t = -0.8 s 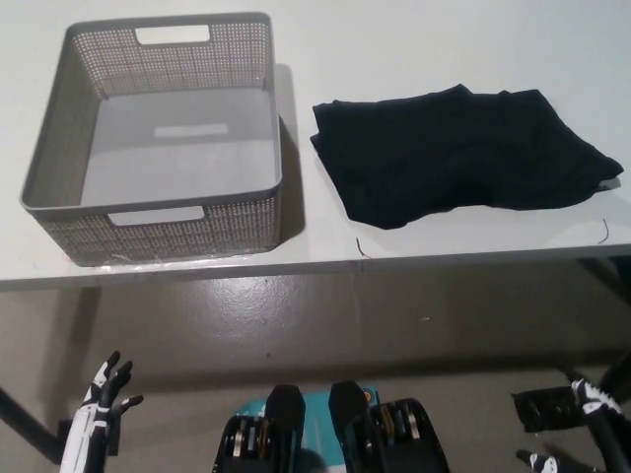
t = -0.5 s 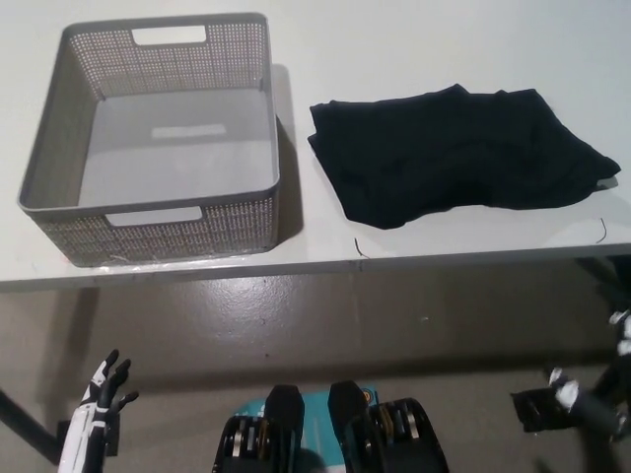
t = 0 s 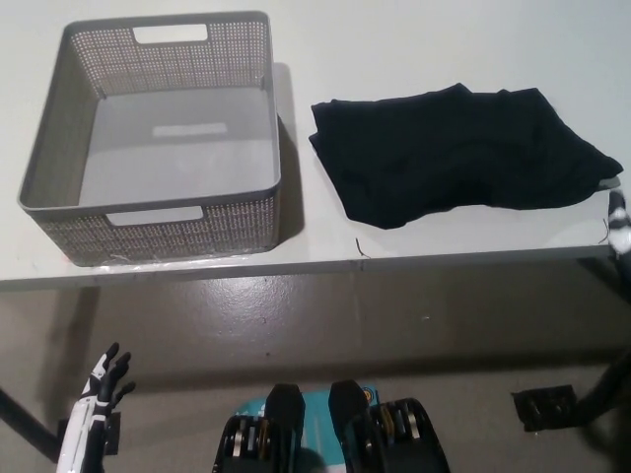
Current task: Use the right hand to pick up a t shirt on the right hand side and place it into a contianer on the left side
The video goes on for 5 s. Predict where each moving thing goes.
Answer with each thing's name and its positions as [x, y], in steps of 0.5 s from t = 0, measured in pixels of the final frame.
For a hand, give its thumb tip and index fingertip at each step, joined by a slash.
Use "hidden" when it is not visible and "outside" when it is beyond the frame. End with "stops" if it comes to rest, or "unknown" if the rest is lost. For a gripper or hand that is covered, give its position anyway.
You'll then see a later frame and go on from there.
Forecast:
black t-shirt: [456, 154] [456, 154] [456, 154] [456, 154] [456, 154] [457, 153] [458, 152] [460, 153] [471, 156] [487, 158] [503, 135]
left robot hand: [134, 384]/[117, 344] [138, 384]/[121, 343] [143, 383]/[125, 340] [148, 377]/[131, 333] [148, 379]/[130, 335] [144, 383]/[126, 338] [143, 377]/[124, 332] [144, 371]/[125, 327] [144, 377]/[124, 330] [143, 389]/[124, 343] [146, 415]/[128, 368]
right robot hand: [612, 190]/[629, 128] [545, 186]/[577, 120] [483, 190]/[523, 121] [440, 220]/[476, 145] [421, 226]/[452, 137] [424, 207]/[447, 112] [447, 188]/[468, 99] [480, 200]/[498, 127] [515, 200]/[530, 146] [538, 200]/[559, 146] [544, 161]/[567, 123]

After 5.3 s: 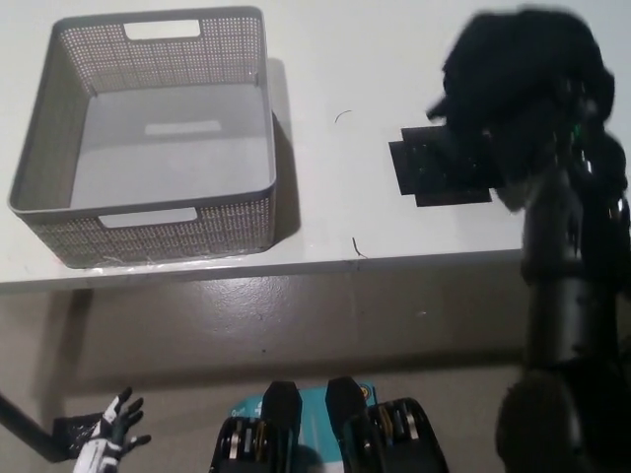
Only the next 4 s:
black t-shirt: [523, 103] [419, 10] [225, 74] [148, 137] [129, 158] stops
left robot hand: [150, 438]/[130, 388] [180, 445]/[161, 396] [221, 452]/[205, 401] [252, 465]/[236, 419] [258, 471]/[243, 431] [256, 471]/[240, 437] [251, 471]/[236, 443] [227, 471]/[208, 462] [211, 471]/[190, 451]
right robot hand: [540, 99]/[562, 75] [429, 5]/[444, 0] [222, 49]/[242, 15] [145, 94]/[178, 67] [127, 148]/[151, 92] [201, 190]/[210, 95] [312, 233]/[305, 115] [463, 471]/[458, 384] [547, 471]/[550, 461]

